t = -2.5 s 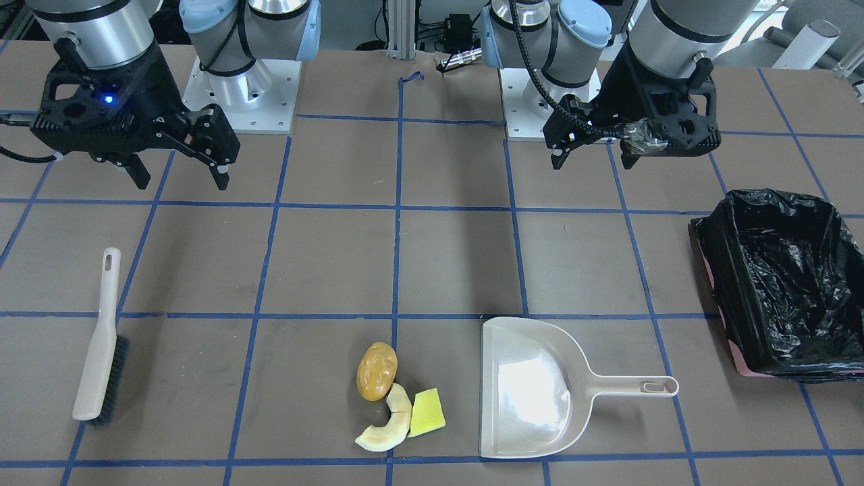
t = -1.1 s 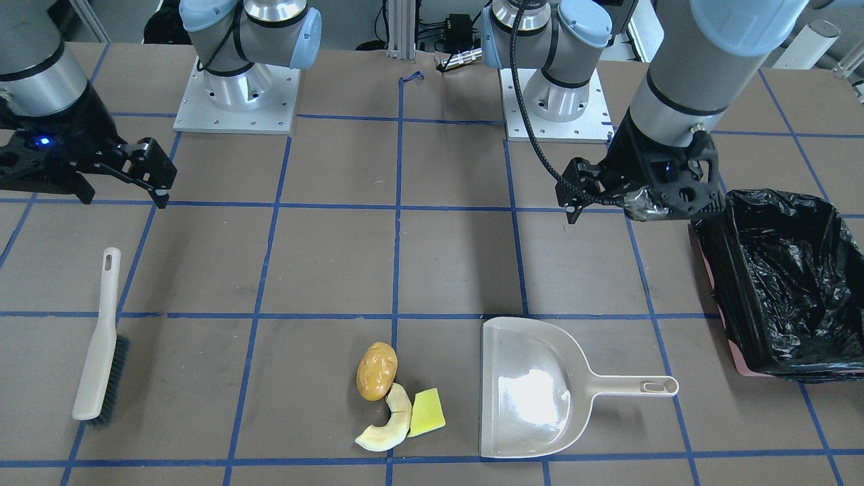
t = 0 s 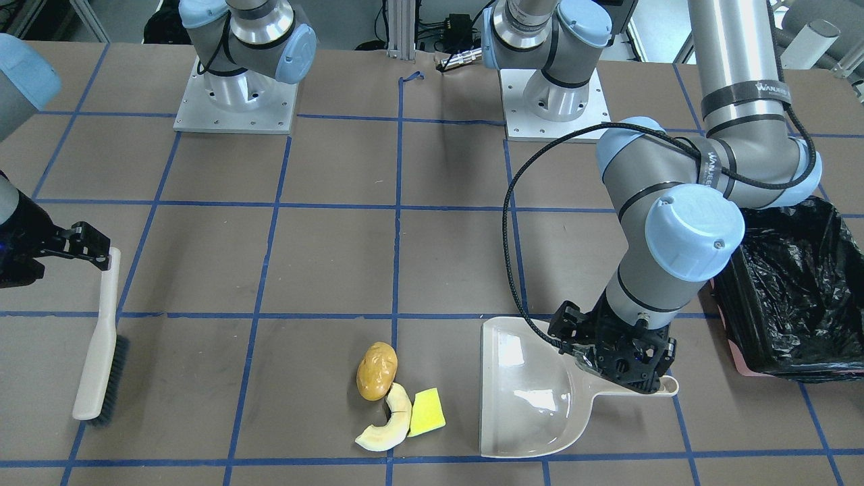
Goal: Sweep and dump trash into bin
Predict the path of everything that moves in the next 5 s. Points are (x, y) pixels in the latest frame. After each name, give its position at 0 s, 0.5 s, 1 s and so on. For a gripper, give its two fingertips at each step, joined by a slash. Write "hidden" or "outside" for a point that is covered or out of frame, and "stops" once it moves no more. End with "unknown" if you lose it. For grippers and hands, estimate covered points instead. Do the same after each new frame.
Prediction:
white hand brush: (101, 348) (101, 348) (101, 348) (101, 348) (101, 348) (101, 348) (101, 349) (101, 351) (135, 365) (194, 388) (252, 406)
robot's left gripper: (620, 373)/(561, 351) (622, 396)/(582, 348) (635, 406)/(615, 350) (627, 413)/(618, 358) (629, 410)/(618, 356) (623, 406)/(612, 355) (621, 397)/(615, 372) stops
robot's right gripper: (105, 266)/(45, 272) (118, 284)/(62, 292) (129, 282)/(75, 290) (135, 279)/(86, 287) (130, 281)/(93, 287) (127, 283)/(95, 288) (126, 285)/(100, 289) (120, 285)/(106, 287) (143, 297)/(127, 298) (213, 317)/(198, 317) (284, 334)/(269, 334)

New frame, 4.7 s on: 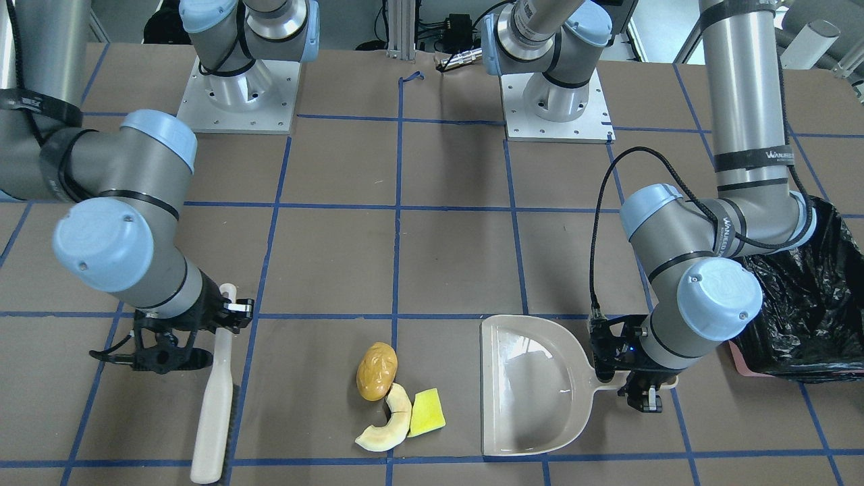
white hand brush: (216, 397) (273, 412) (319, 417) (345, 406) (382, 396) (421, 393) (461, 390) (492, 384) (487, 387) (476, 390) (429, 385)
brown potato: (377, 370) (377, 370) (377, 370) (384, 369) (415, 364) (453, 358) (492, 353) (521, 349) stops
pale curved melon slice: (389, 423) (389, 423) (389, 423) (395, 422) (421, 419) (460, 415) (498, 411) (526, 409) stops
yellow sponge wedge: (427, 413) (427, 413) (427, 413) (432, 414) (456, 415) (494, 413) (532, 411) (558, 410) (562, 409) stops
robot's right gripper: (238, 326)/(222, 326) (304, 335)/(288, 336) (333, 334)/(319, 335) (358, 326)/(344, 326) (396, 318)/(382, 317) (437, 316)/(423, 314) (474, 313)/(460, 312) (506, 310)/(492, 309) (532, 299)/(518, 298) (502, 312)/(487, 310) (477, 311)/(463, 309)

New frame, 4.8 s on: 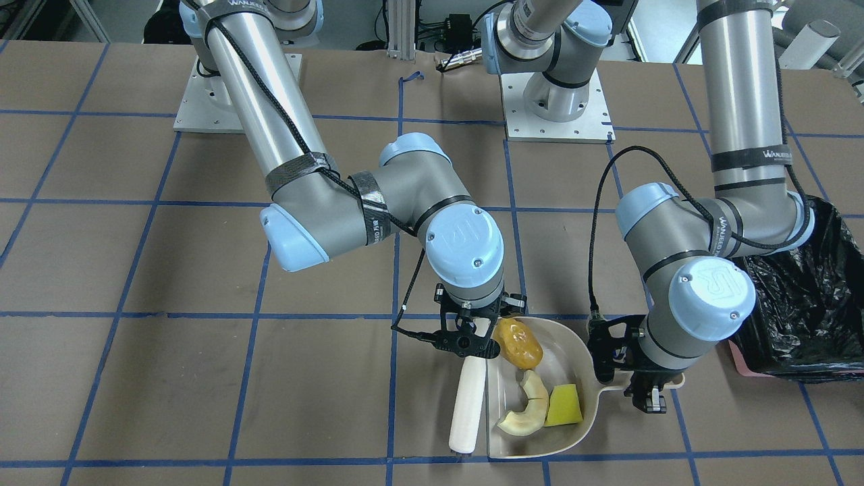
white hand brush: (468, 393) (357, 370) (245, 348) (153, 334) (124, 348) (95, 361) (89, 364) (90, 363) (94, 357) (97, 350) (100, 346)
white dustpan: (551, 386) (548, 383) (546, 380) (569, 364) (668, 309) (768, 255) (816, 218) (848, 187) hidden hidden hidden
brown potato: (518, 343) (526, 341) (534, 339) (564, 325) (661, 274) (759, 224) hidden hidden hidden hidden (777, 335)
pale curved melon slice: (528, 408) (528, 405) (528, 402) (553, 386) (655, 329) (756, 272) hidden hidden hidden hidden hidden
yellow sponge wedge: (563, 406) (562, 403) (562, 399) (586, 384) (686, 330) (787, 276) hidden hidden hidden hidden hidden
robot's left gripper: (626, 394)/(623, 375) (625, 394)/(621, 375) (608, 392)/(603, 373) (624, 378)/(618, 358) (695, 338)/(686, 318) (821, 270)/(810, 252) outside outside outside outside outside
robot's right gripper: (489, 311)/(475, 308) (417, 310)/(402, 308) (276, 268)/(259, 267) (174, 263)/(158, 262) (123, 277)/(107, 277) (113, 296)/(98, 296) (113, 301)/(98, 301) (115, 300)/(100, 299) (117, 298)/(102, 298) (121, 296)/(89, 295) (115, 296)/(58, 292)

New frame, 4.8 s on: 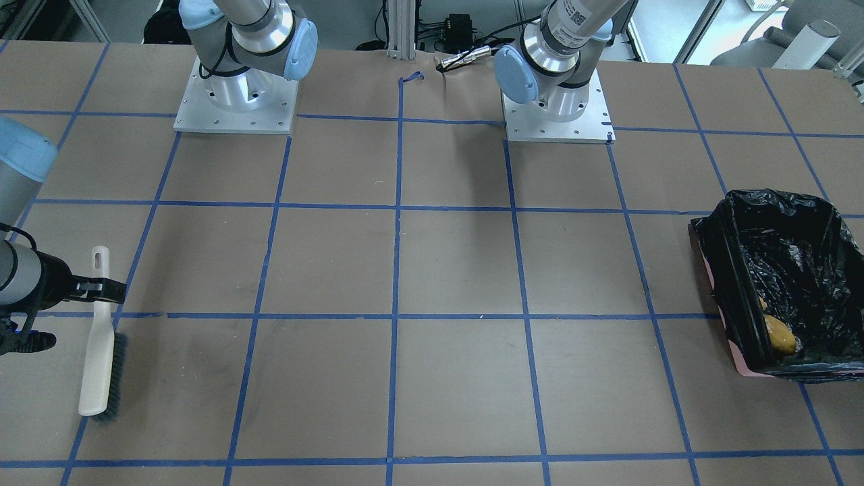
white dustpan: hidden hidden hidden hidden (807, 321) (746, 345) (649, 381) (580, 404) (558, 406) (547, 393) (543, 387)
robot's left gripper: outside outside outside outside outside outside (744, 414)/(744, 392) (663, 416)/(658, 396) (641, 411)/(636, 391) (628, 398)/(624, 378) (612, 392)/(609, 373)
robot's right gripper: (121, 297)/(73, 295) (91, 275)/(27, 269) (105, 245)/(30, 237) (164, 221)/(85, 218) (196, 196)/(121, 196) (213, 192)/(142, 195) (214, 195)/(144, 195) (214, 193)/(146, 191) (212, 191)/(144, 187) (221, 188)/(153, 186) (226, 188)/(157, 186)

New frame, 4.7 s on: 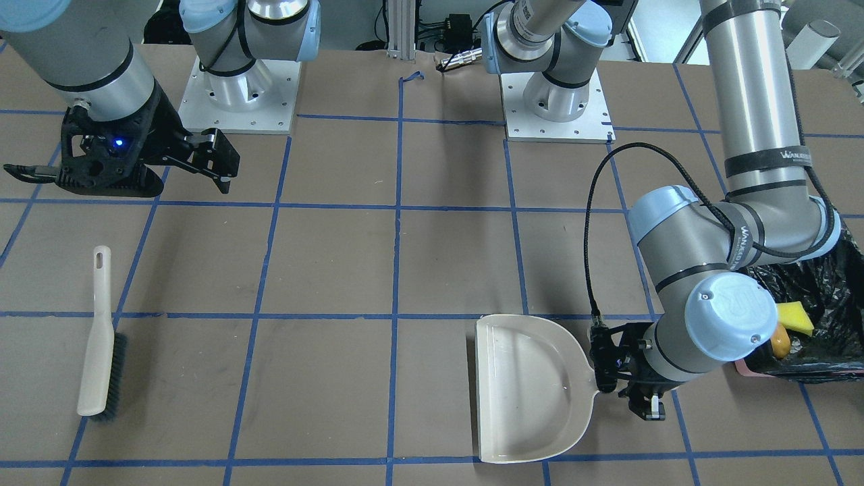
robot's left gripper: (621, 395)/(618, 375) (611, 392)/(608, 373) (619, 392)/(616, 373) (621, 393)/(618, 374) (619, 398)/(612, 357) (638, 401)/(622, 346) (656, 343)/(624, 290) (655, 281)/(614, 235) (655, 250)/(600, 214) (665, 207)/(598, 196) (632, 187)/(564, 188)

